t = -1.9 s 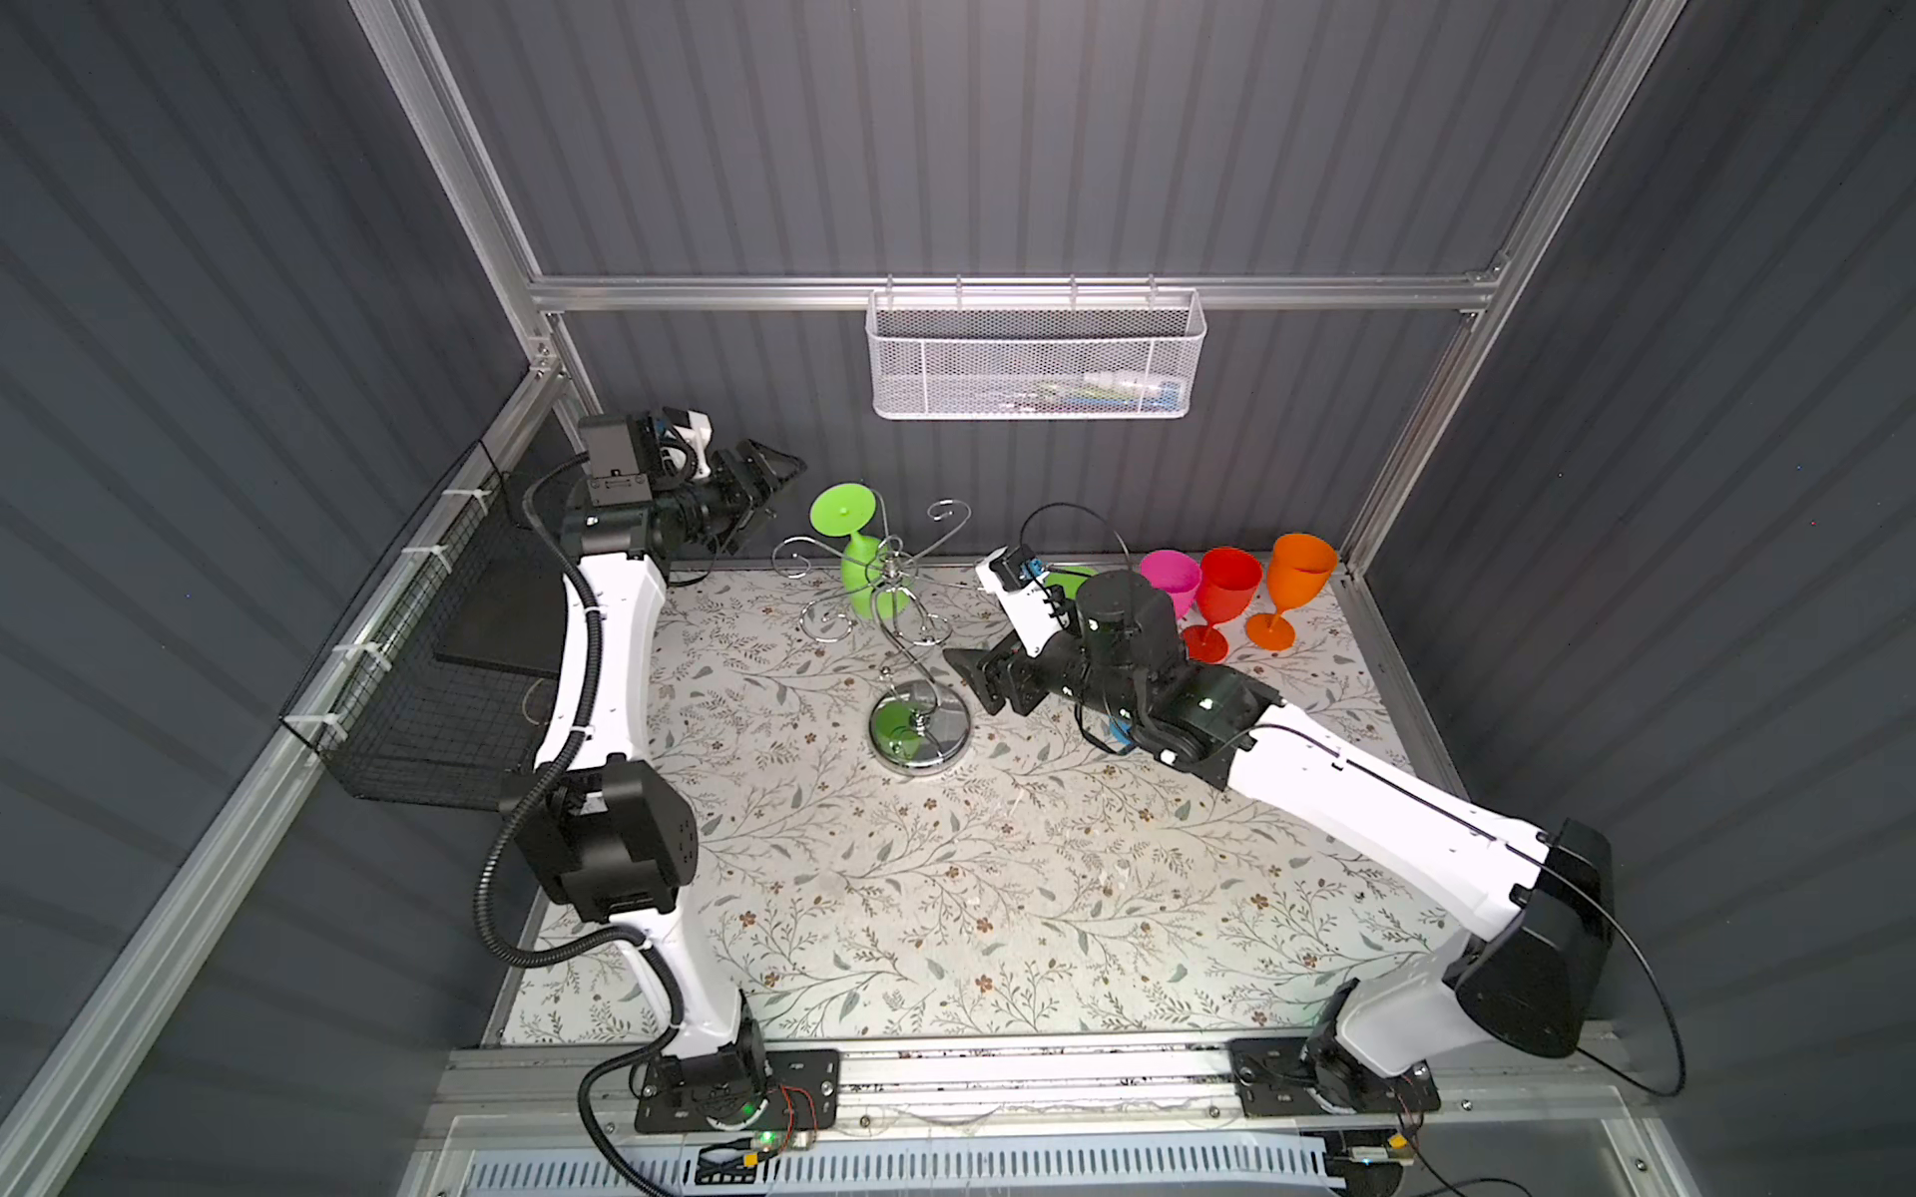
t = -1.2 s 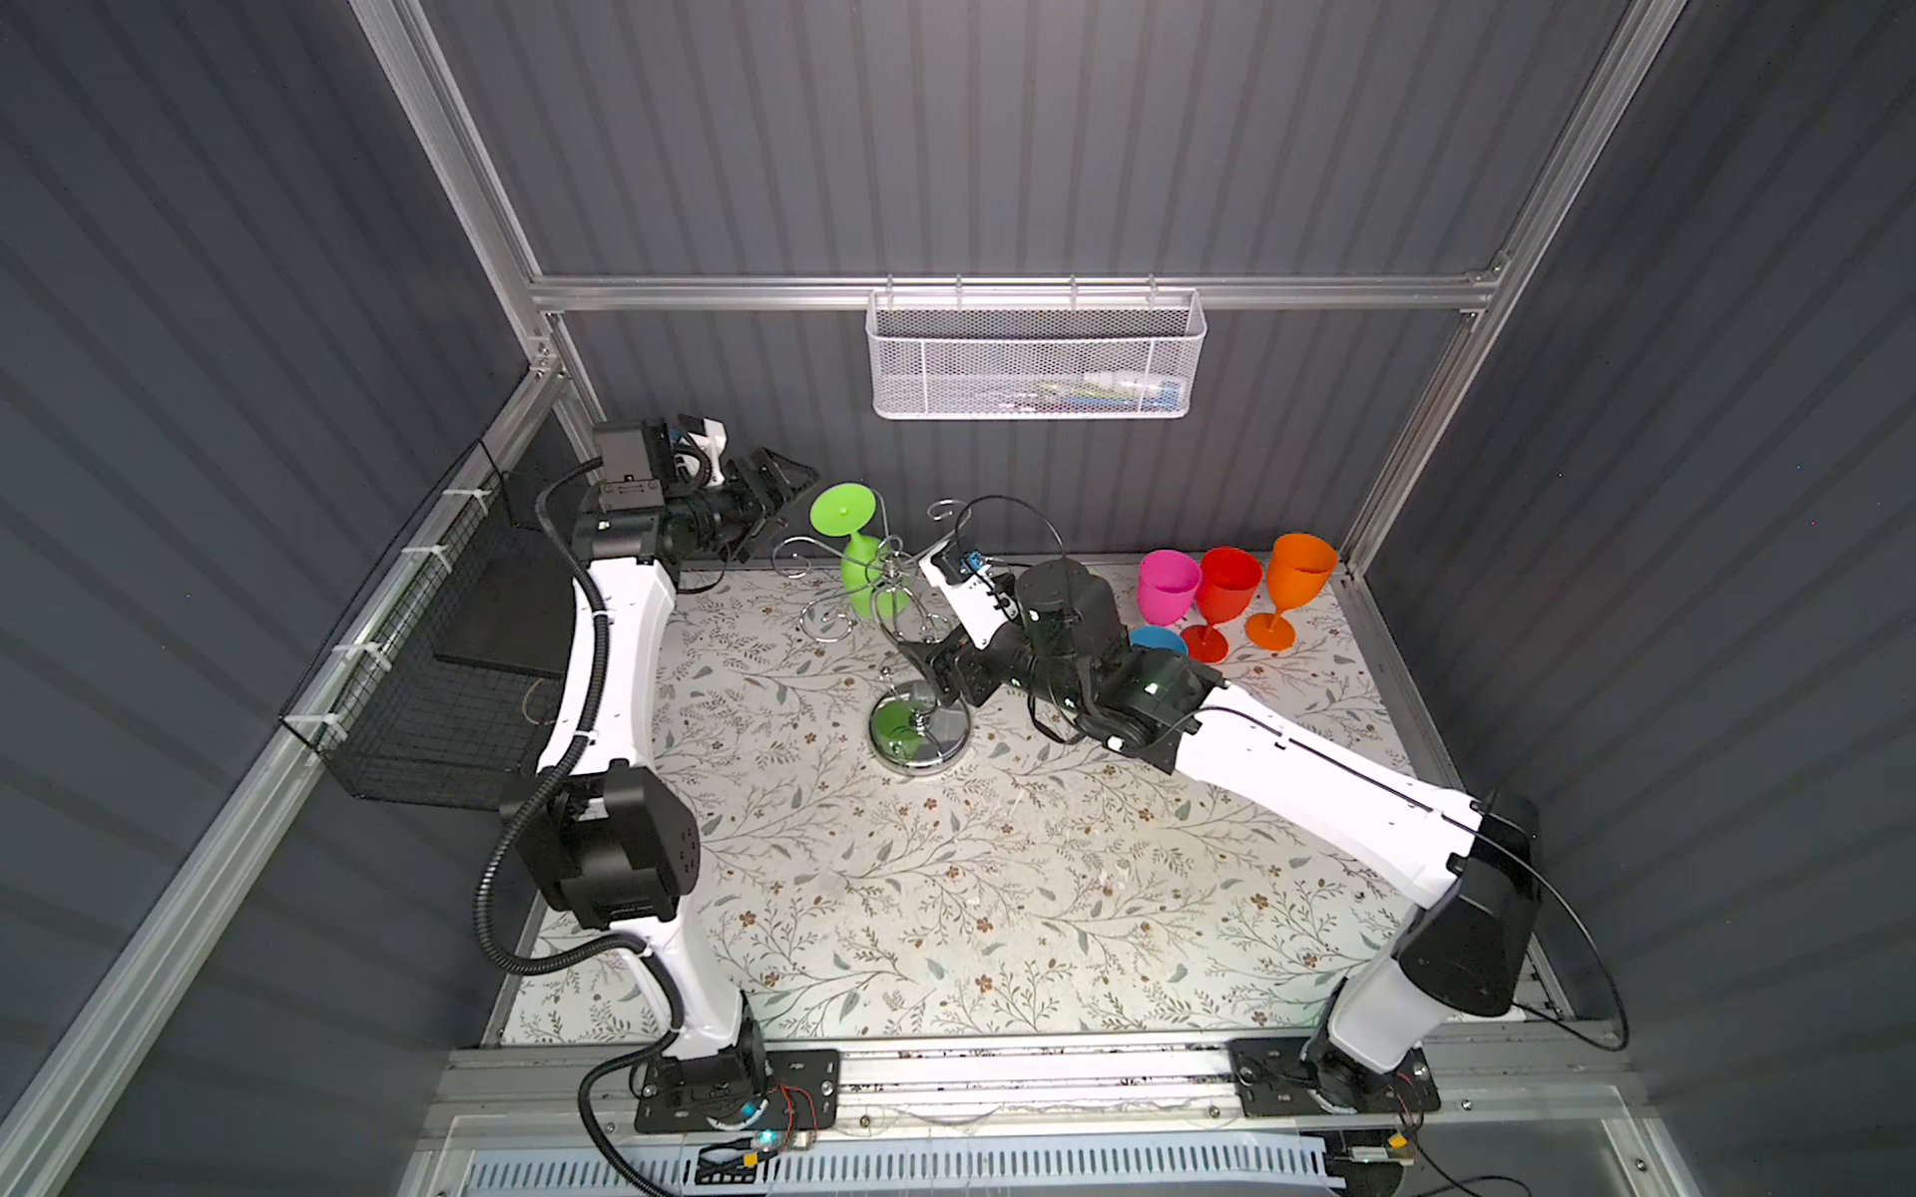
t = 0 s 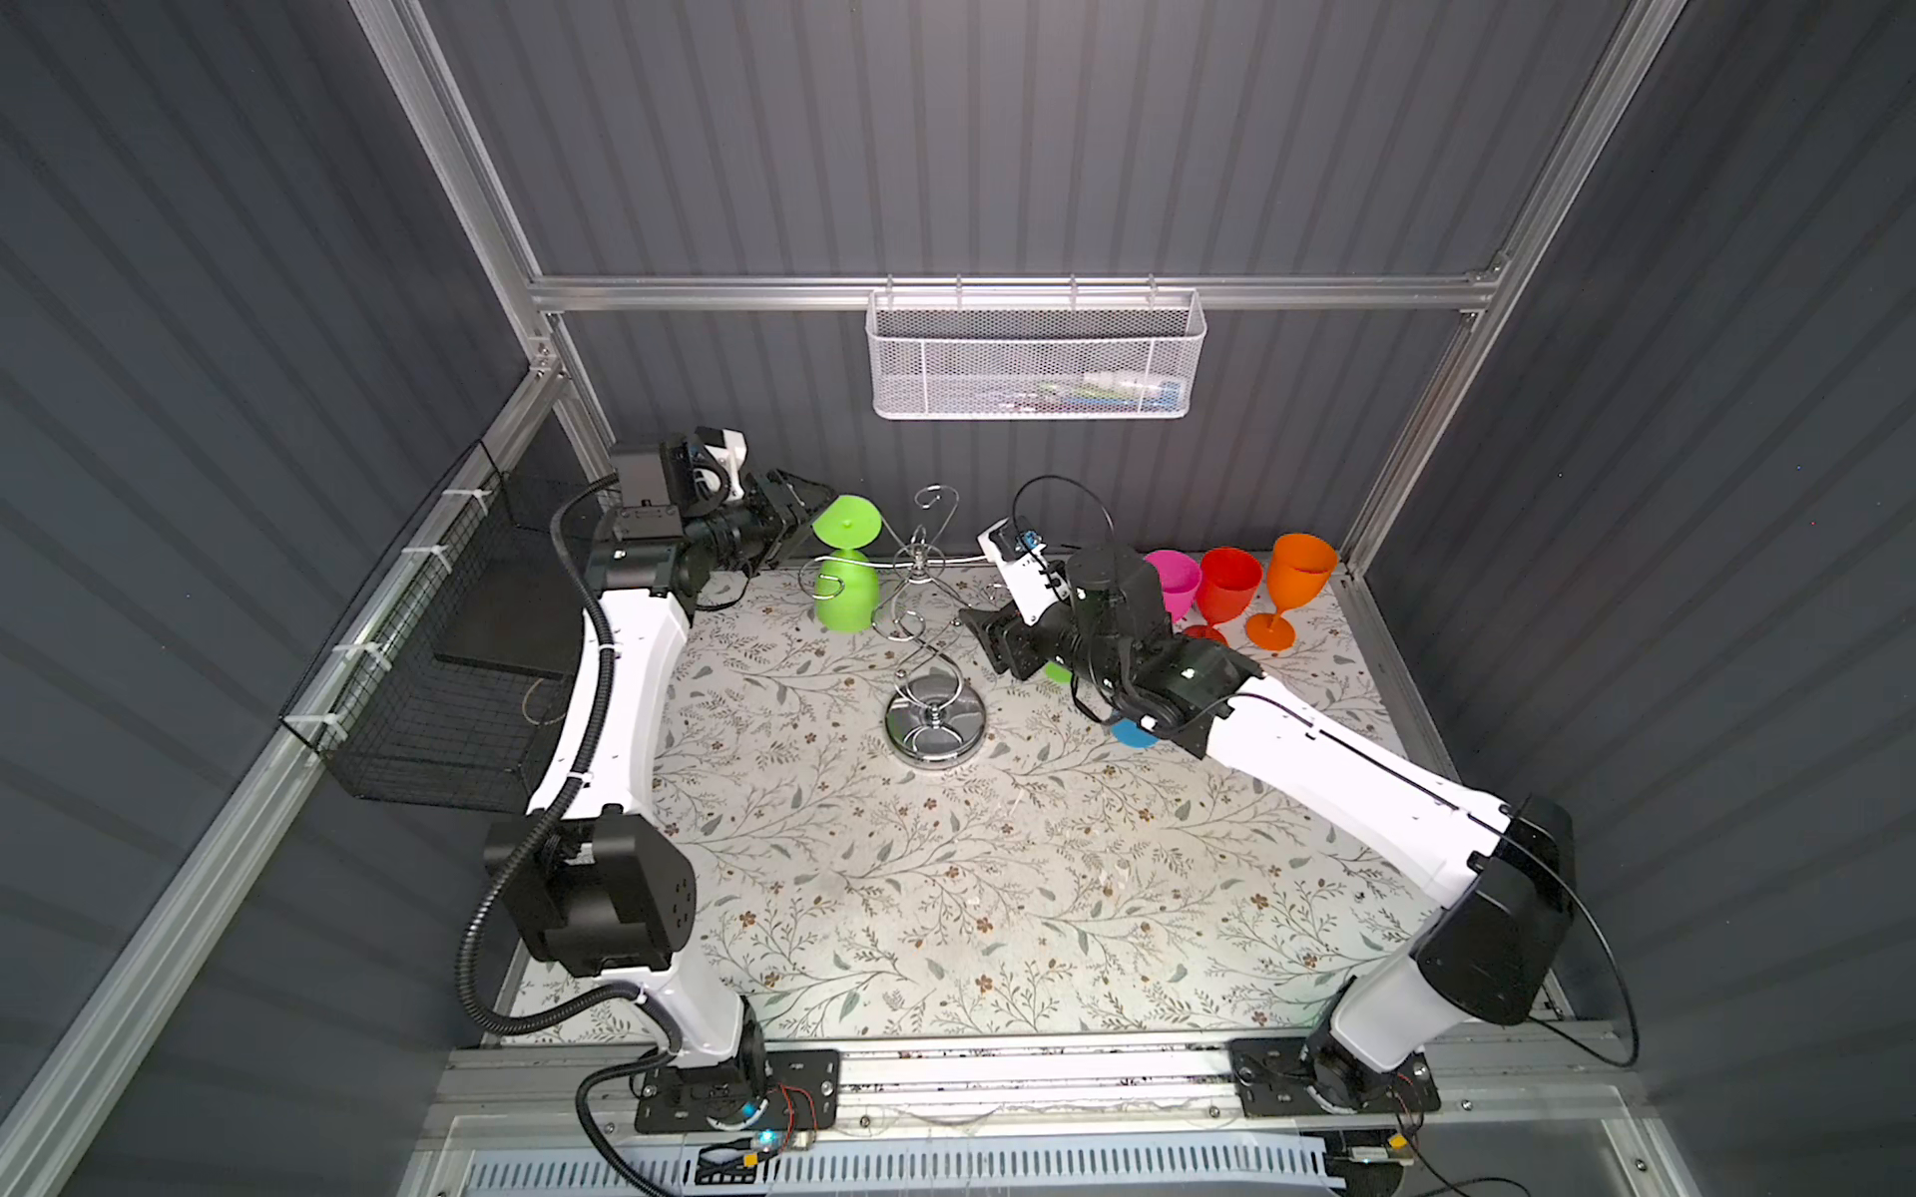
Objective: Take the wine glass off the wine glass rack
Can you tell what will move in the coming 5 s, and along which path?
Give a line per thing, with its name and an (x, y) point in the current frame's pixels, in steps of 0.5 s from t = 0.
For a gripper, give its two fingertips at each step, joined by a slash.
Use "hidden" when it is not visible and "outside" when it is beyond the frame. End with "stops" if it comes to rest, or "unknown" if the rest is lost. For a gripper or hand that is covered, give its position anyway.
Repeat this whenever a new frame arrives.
green plastic wine glass: (847, 569) (844, 569) (842, 567) (844, 561) (842, 560) (839, 538) (848, 533) (851, 551) (819, 566) (780, 521) (794, 459)
robot's left gripper: (819, 517)/(837, 492) (826, 532)/(839, 512) (829, 515)/(833, 507) (833, 515)/(833, 514) (830, 515)/(831, 513) (823, 493)/(824, 492) (835, 491)/(836, 490) (838, 516)/(839, 515) (810, 525)/(810, 524) (772, 484)/(773, 483) (776, 449)/(777, 448)
robot's right gripper: (962, 613)/(1008, 578) (964, 614)/(1009, 580) (964, 615)/(1009, 581) (965, 616)/(1009, 583) (966, 615)/(1010, 582) (967, 615)/(1011, 582) (967, 616)/(1012, 583) (967, 616)/(1012, 583) (969, 615)/(1014, 582) (957, 613)/(1013, 574) (1001, 581)/(1067, 537)

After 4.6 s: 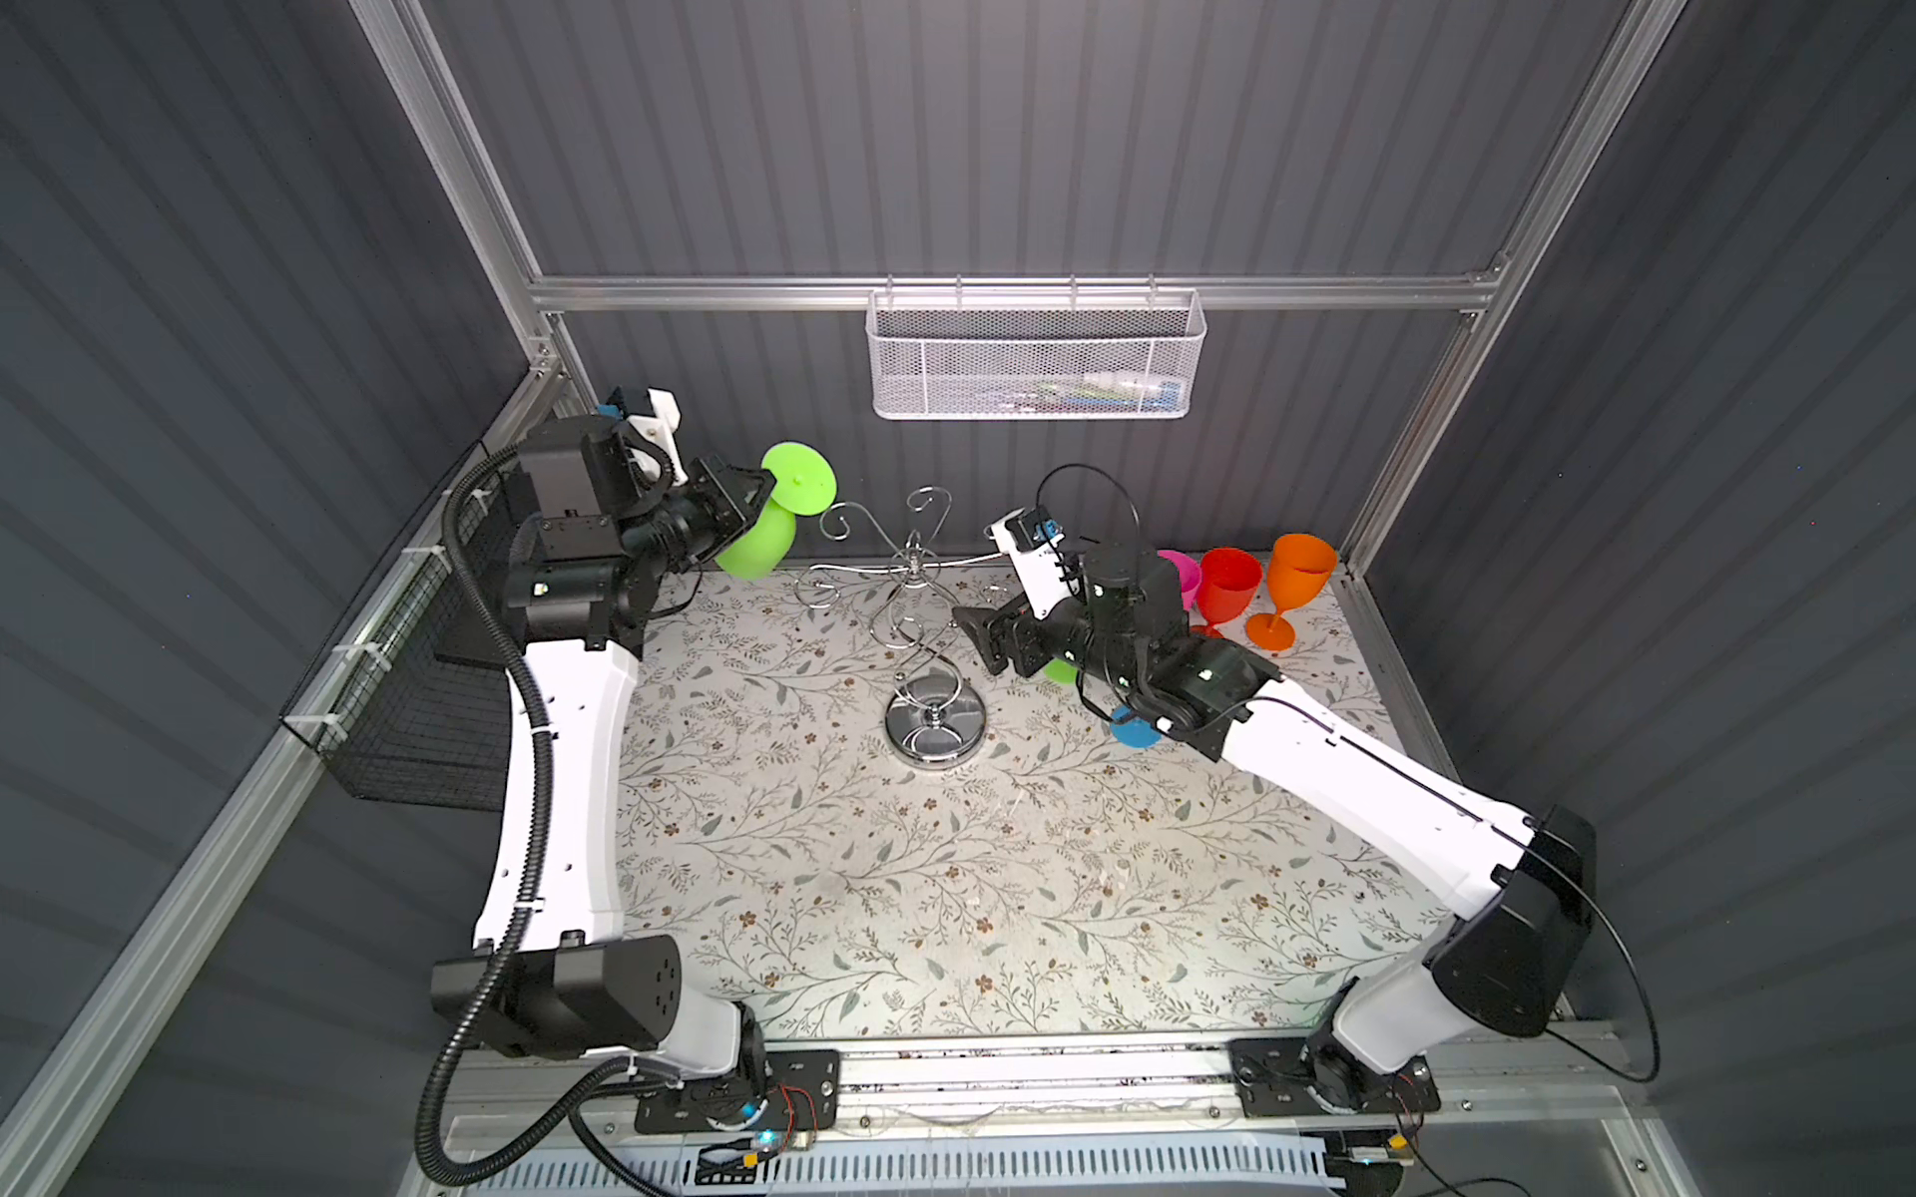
green plastic wine glass: (772, 509) (800, 446) (989, 499) (1169, 656) (1131, 737) (1092, 761) (1081, 770) (1077, 774) (1075, 765) (1080, 758) (1081, 748)
robot's left gripper: (770, 478)/(771, 477) (780, 435)/(781, 434) (980, 480)/(981, 481) (1187, 723)/(1188, 725) (1197, 846)/(1198, 848) (1140, 863)/(1141, 864) (1121, 868)/(1122, 869) (1114, 861)/(1114, 863) (1104, 847)/(1104, 848) (1109, 836)/(1109, 837) (1106, 823)/(1106, 824)
robot's right gripper: (955, 612)/(1013, 571) (1025, 576)/(1094, 534) (1161, 587)/(1230, 584) (1254, 609)/(1313, 639) (1257, 629)/(1313, 662) (1228, 649)/(1291, 669) (1136, 662)/(1202, 658) (1091, 676)/(1155, 654) (1074, 681)/(1133, 654) (1071, 689)/(1120, 664) (1085, 689)/(1117, 673)

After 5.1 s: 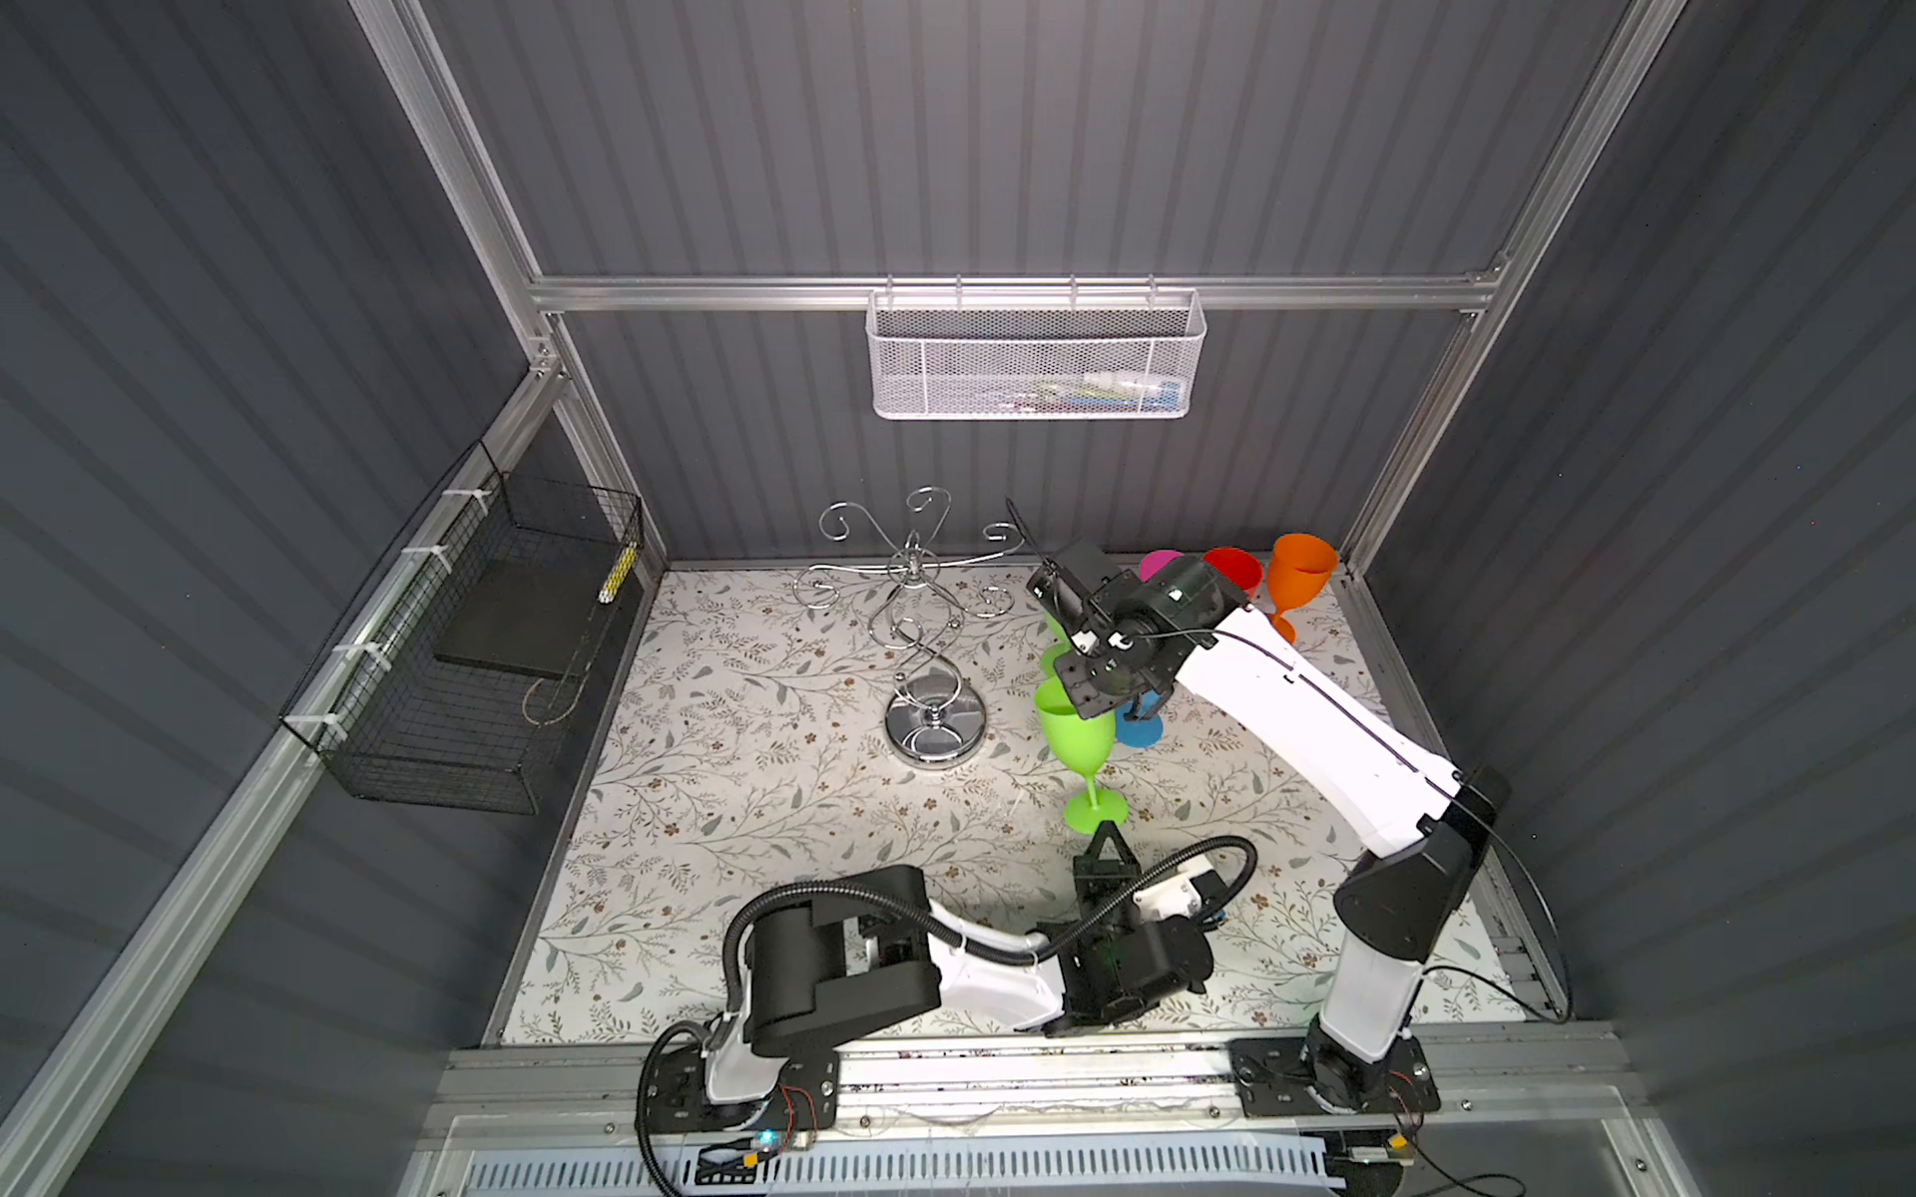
green plastic wine glass: (1081, 745) (1078, 736) (1083, 726) (1089, 704) (1090, 688) (1083, 687) (1075, 685) (1072, 705) stops
robot's left gripper: (1106, 821)/(1107, 822) (1101, 813)/(1102, 814) (1087, 787)/(1094, 815) (1071, 793)/(1088, 837) (1039, 830)/(1080, 890) (1008, 884)/(1067, 948) (992, 889)/(1062, 952) (968, 879)/(1046, 938) (944, 868)/(1025, 923) (855, 827)/(952, 864) (815, 800)/(920, 829)
robot's right gripper: (1087, 689)/(1115, 676) (1098, 677)/(1101, 676) (1106, 674)/(1108, 673) (1125, 651)/(1127, 651) (1134, 632)/(1136, 632) (1105, 642)/(1107, 641) (1108, 652)/(1109, 652) (1103, 668)/(1105, 667) (1090, 681)/(1119, 673) (1108, 653)/(1188, 633) (1218, 681)/(1302, 681)

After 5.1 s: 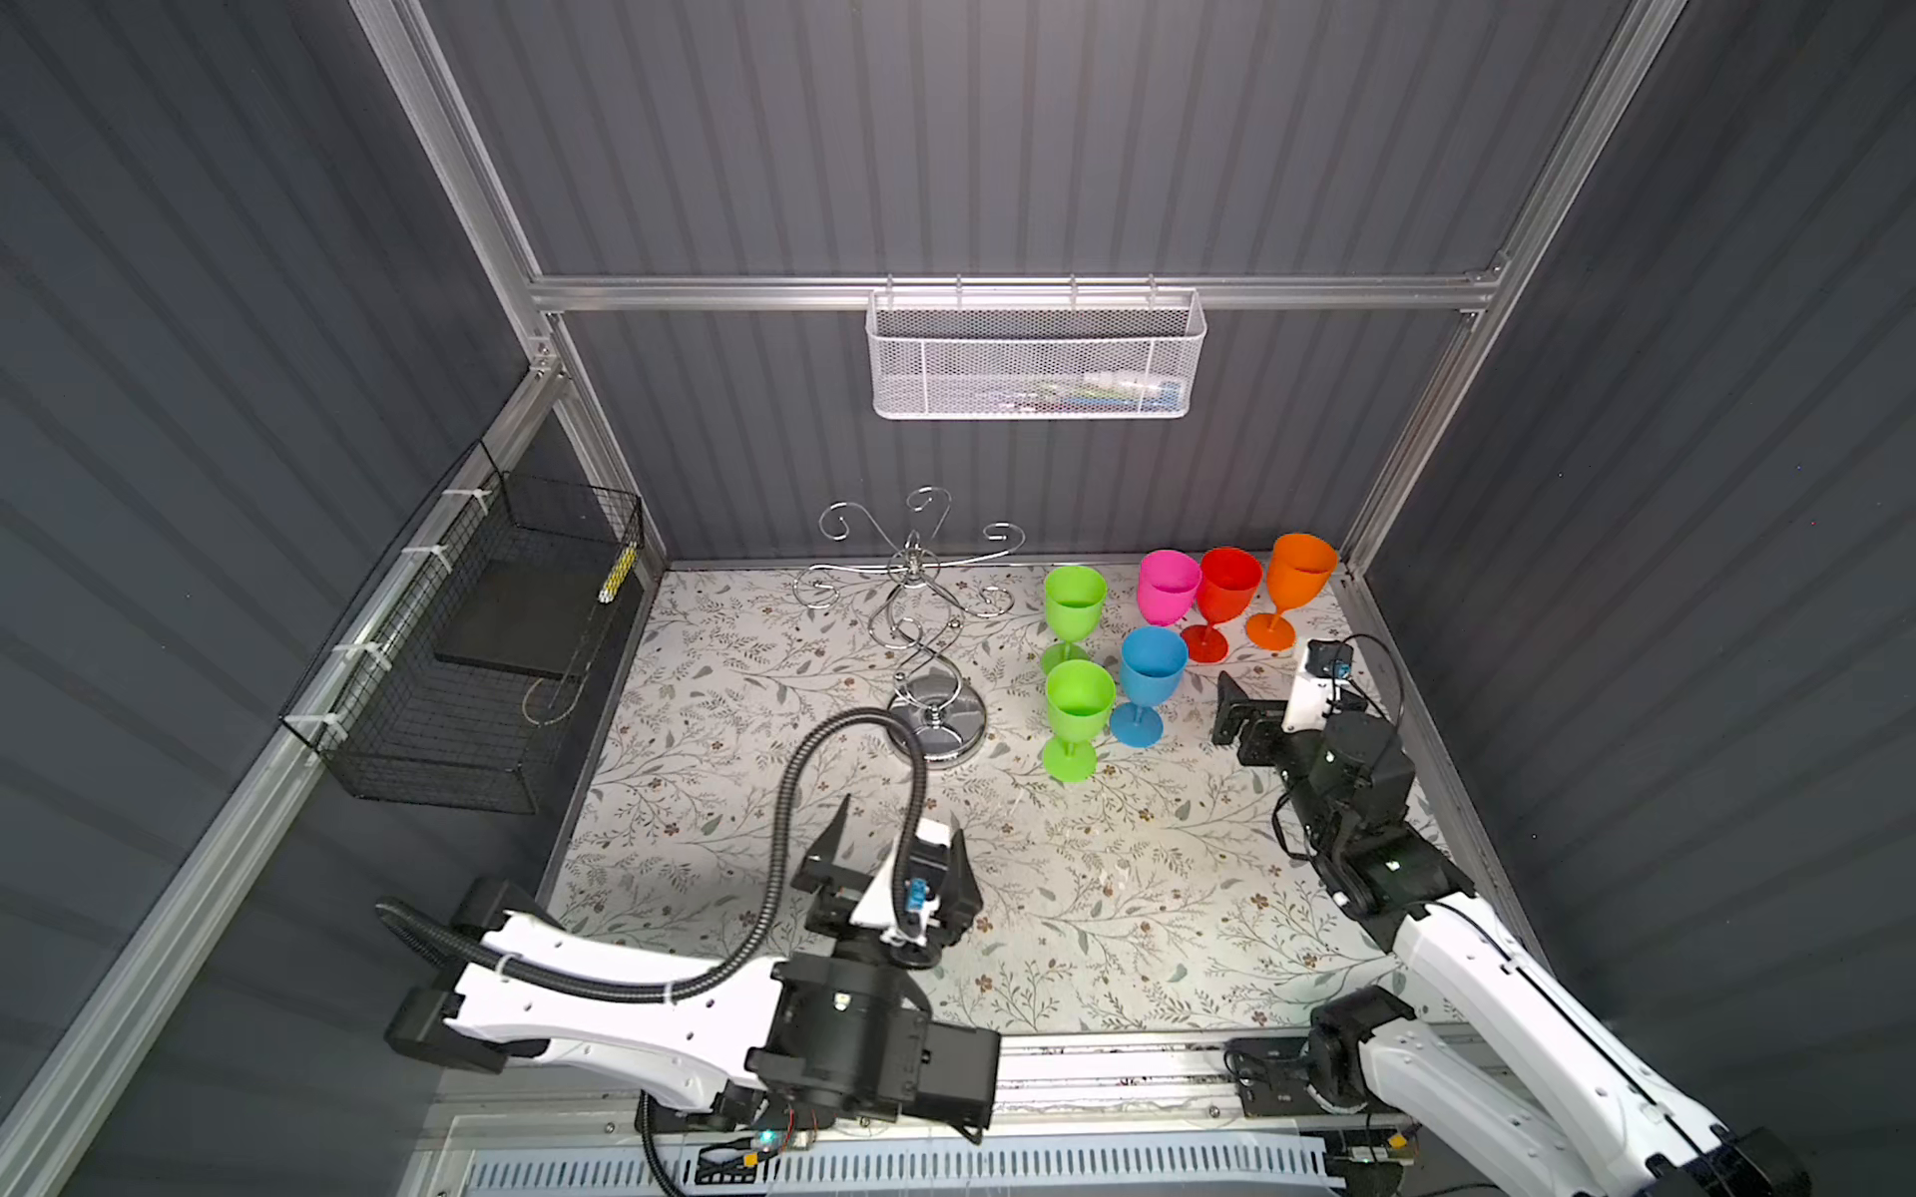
robot's left gripper: (851, 799)/(954, 833) (844, 718)/(971, 748) (779, 607)/(924, 596) (998, 495)/(1158, 553) (805, 514)/(916, 550) (731, 681)/(834, 690) (652, 732)/(736, 699) (703, 764)/(778, 747) (733, 731)/(804, 724) stops
robot's right gripper: (1223, 675)/(1307, 677) (1233, 661)/(1317, 664) (1229, 653)/(1312, 654) (1237, 649)/(1317, 650) (1235, 654)/(1313, 653) (1243, 687)/(1322, 686) (1253, 701)/(1334, 703) (1251, 732)/(1329, 737) (1254, 704)/(1327, 712) stops

